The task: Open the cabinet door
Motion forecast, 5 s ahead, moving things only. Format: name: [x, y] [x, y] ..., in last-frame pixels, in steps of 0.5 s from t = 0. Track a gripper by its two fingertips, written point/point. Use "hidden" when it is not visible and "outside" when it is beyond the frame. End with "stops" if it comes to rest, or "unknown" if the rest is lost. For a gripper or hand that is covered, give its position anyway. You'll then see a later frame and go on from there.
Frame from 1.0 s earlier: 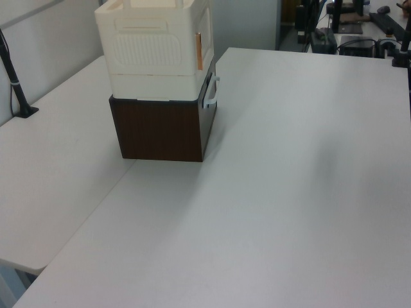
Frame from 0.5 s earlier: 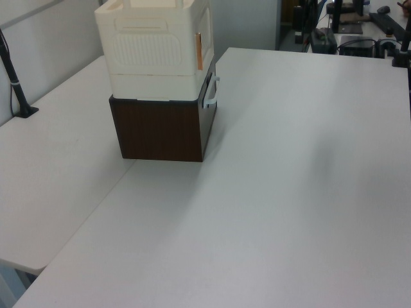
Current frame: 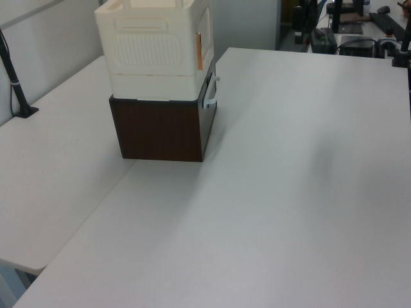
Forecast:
cream cabinet door with copper handle: [204, 38] [204, 38] [204, 38] [204, 38] [204, 38] [204, 38] [204, 38] [204, 37] [209, 36] [221, 35] [241, 30]
gripper: [308, 34]/[299, 46] [307, 35]/[298, 47] [310, 28]/[300, 38] [279, 26]/[272, 36] [238, 36]/[230, 47] [216, 41]/[206, 51] [204, 47]/[194, 57] [197, 54]/[194, 58] [200, 53]/[197, 56] [231, 53]/[229, 55] [291, 33]/[289, 39]

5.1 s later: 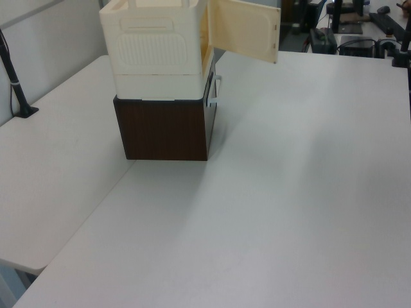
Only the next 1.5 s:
cream cabinet door with copper handle: [244, 29] [251, 23] [252, 19] [251, 18]
gripper: [299, 29]/[296, 36] [339, 12]/[333, 23] [327, 23]/[319, 34] [317, 27]/[307, 37]

